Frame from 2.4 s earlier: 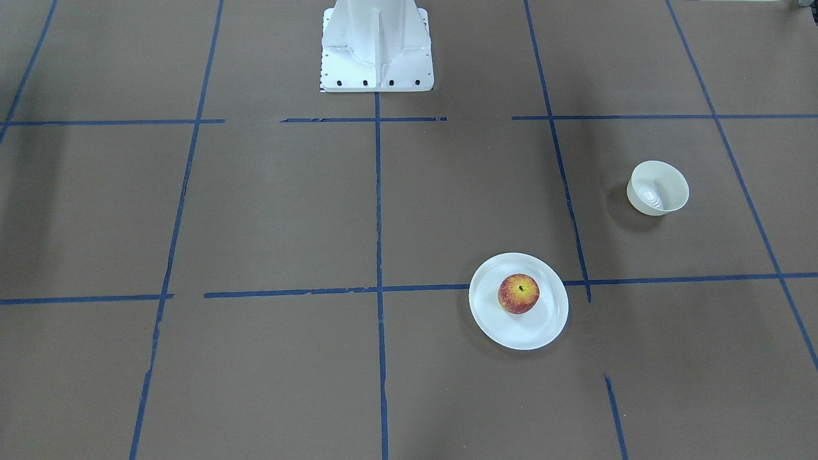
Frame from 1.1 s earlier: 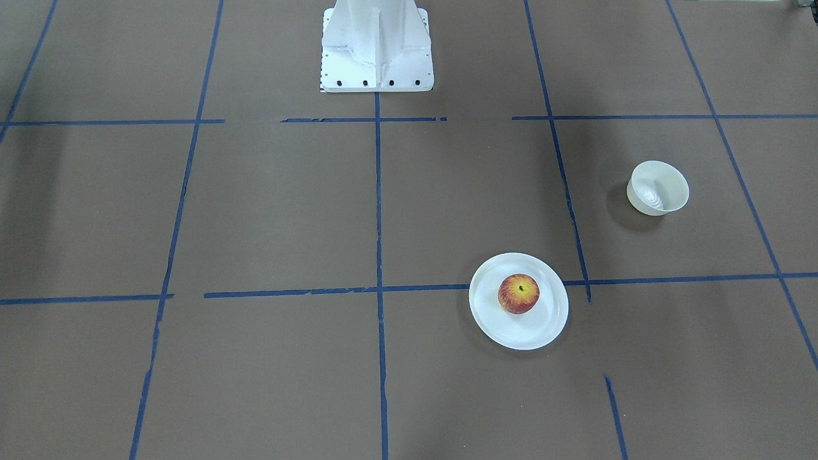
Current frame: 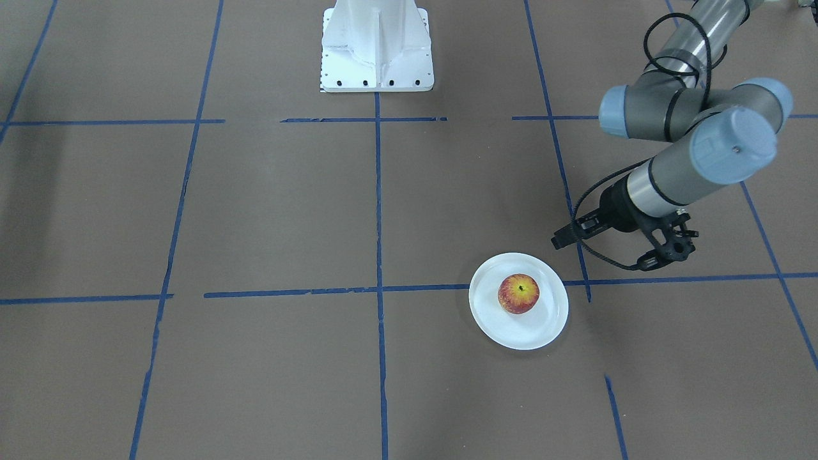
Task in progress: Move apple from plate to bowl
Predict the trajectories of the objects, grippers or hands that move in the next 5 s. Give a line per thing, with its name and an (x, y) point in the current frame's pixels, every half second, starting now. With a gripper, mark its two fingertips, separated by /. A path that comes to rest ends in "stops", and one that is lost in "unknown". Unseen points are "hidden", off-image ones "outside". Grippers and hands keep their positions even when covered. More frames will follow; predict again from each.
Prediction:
red-yellow apple: (519, 293) (519, 293) (519, 293) (519, 293) (519, 293) (519, 293) (520, 293) (530, 293) (544, 289) (606, 239) (668, 190)
robot's left gripper: (592, 229)/(555, 244) (561, 250)/(526, 272) (551, 277)/(516, 299) (543, 282)/(508, 304) (536, 278)/(501, 300) (537, 284)/(502, 306) (533, 287)/(500, 306) (532, 291)/(505, 306) (577, 261)/(549, 275) (643, 209)/(613, 218) (684, 181)/(656, 188)

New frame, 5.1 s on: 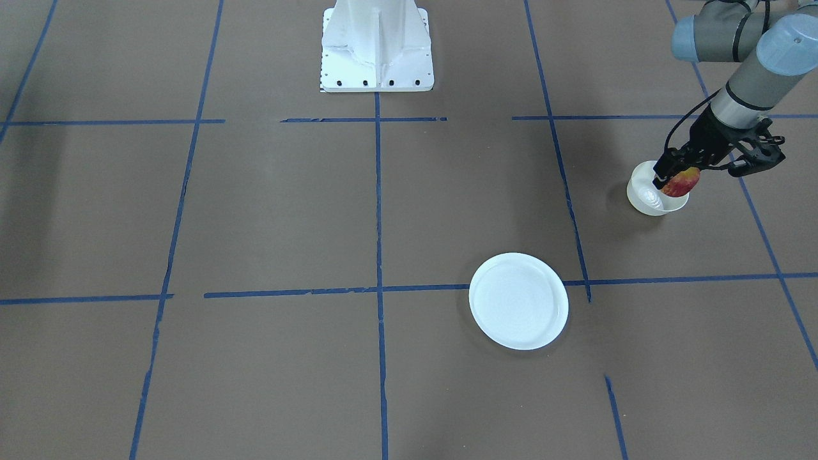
red-yellow apple: (680, 180) (676, 184) (672, 188) (668, 190) (663, 191) stops
robot's left gripper: (686, 181)/(658, 188) (685, 189)/(658, 196) (680, 189)/(654, 196) (674, 190)/(648, 198) (673, 190)/(645, 198) (674, 183)/(644, 191) (702, 162)/(663, 173) (784, 155)/(738, 159) outside outside outside

